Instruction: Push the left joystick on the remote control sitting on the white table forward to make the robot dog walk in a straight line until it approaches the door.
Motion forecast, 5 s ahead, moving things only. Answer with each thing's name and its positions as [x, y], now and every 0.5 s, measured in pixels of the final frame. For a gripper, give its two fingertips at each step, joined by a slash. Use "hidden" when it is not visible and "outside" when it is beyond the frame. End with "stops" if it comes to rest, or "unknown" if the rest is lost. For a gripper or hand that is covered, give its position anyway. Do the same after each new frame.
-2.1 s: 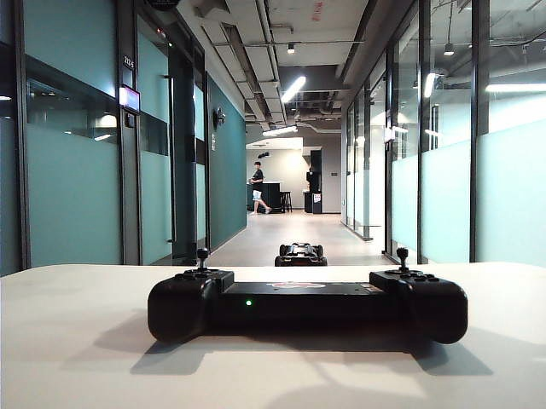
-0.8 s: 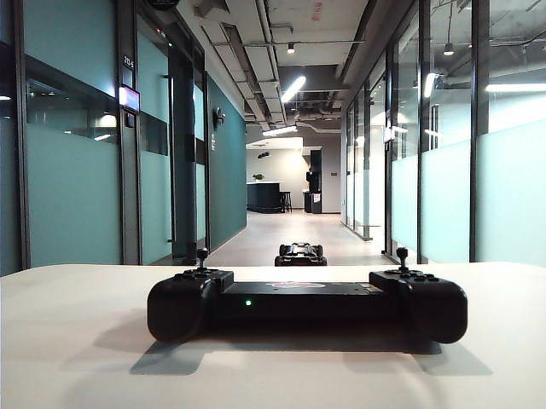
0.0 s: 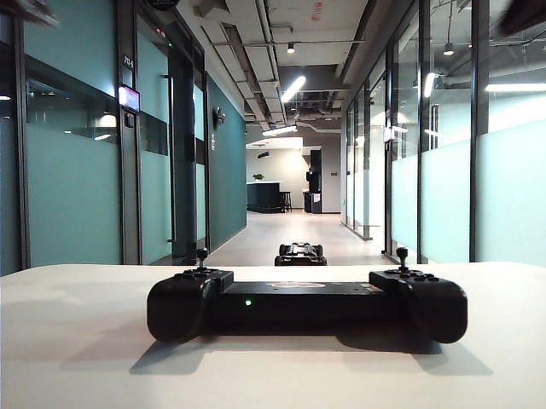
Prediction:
black remote control: [307, 305] [307, 305] [307, 305] [307, 305] [307, 305] [307, 305] [307, 306] [306, 308] [307, 309] [312, 303] [328, 309]
robot's left gripper: [57, 24]/[57, 24] [143, 65]/[143, 65] [161, 66]/[161, 66] [164, 62]/[164, 62] [167, 60]/[167, 60] [169, 58]/[169, 58] [169, 58]/[169, 58] [169, 58]/[169, 58] [169, 58]/[169, 58] [176, 133]/[176, 133] [193, 203]/[193, 203]
robot's right gripper: [510, 27]/[513, 28] [469, 122]/[472, 122] [436, 209]/[463, 213] [409, 284]/[490, 289] [389, 309]/[468, 314] [381, 318]/[457, 323] [377, 315]/[452, 320] [389, 335]/[450, 337] [398, 335]/[448, 336] [406, 335]/[460, 338] [422, 338]/[476, 339]

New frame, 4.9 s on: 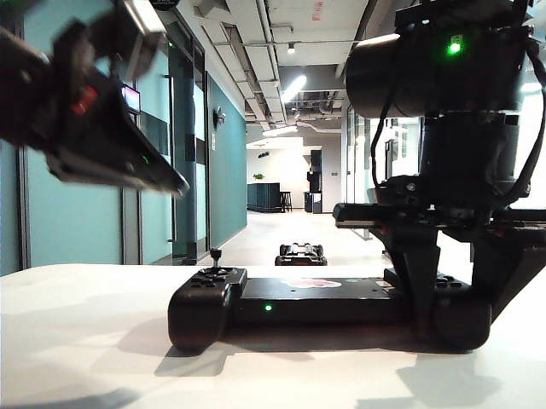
black robot dog: [300, 256] [300, 256] [300, 256] [300, 256] [300, 256] [299, 254] [302, 247] [303, 241] [306, 236] [309, 232] [311, 229]
robot's left gripper: [188, 193]/[188, 193] [210, 250]/[210, 250] [223, 262]/[223, 262] [228, 264]/[228, 264] [231, 269]/[231, 269] [231, 267]/[231, 267] [231, 267]/[231, 267] [231, 267]/[231, 267] [231, 267]/[231, 267] [232, 247]/[232, 247] [178, 104]/[178, 104]

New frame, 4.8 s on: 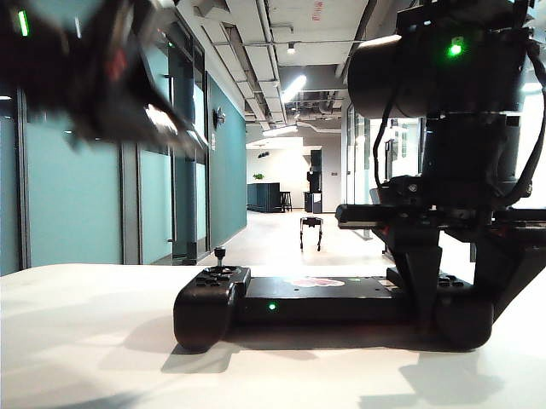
robot's left gripper: [209, 152]/[209, 152] [151, 47]/[151, 47] [109, 1]/[109, 1] [57, 12]/[57, 12] [10, 39]/[10, 39] [2, 84]/[2, 84] outside outside outside stops
robot's right gripper: [423, 338]/[477, 338] [409, 340]/[492, 339] [409, 277]/[493, 274] [498, 145]/[501, 145] [503, 95]/[506, 96] [503, 89]/[506, 90] [503, 90]/[506, 90] [503, 90]/[506, 91] [503, 91]/[505, 92] [504, 98]/[507, 98] outside

